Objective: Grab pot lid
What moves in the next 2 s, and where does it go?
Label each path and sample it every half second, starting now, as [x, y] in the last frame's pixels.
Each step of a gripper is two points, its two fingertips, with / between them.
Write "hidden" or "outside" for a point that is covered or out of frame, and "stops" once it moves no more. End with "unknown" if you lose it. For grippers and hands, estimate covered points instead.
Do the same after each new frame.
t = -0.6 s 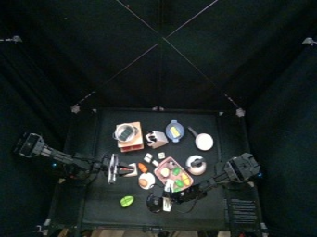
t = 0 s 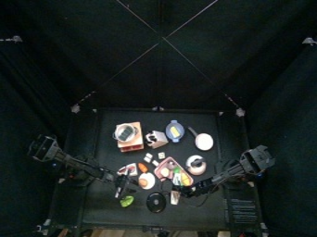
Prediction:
left gripper: [139, 185]/[136, 191] [151, 194]/[146, 206] [155, 195]/[151, 208] stops
right gripper: [162, 195]/[164, 182] [166, 182]/[169, 170] [172, 174]/[177, 163] stops

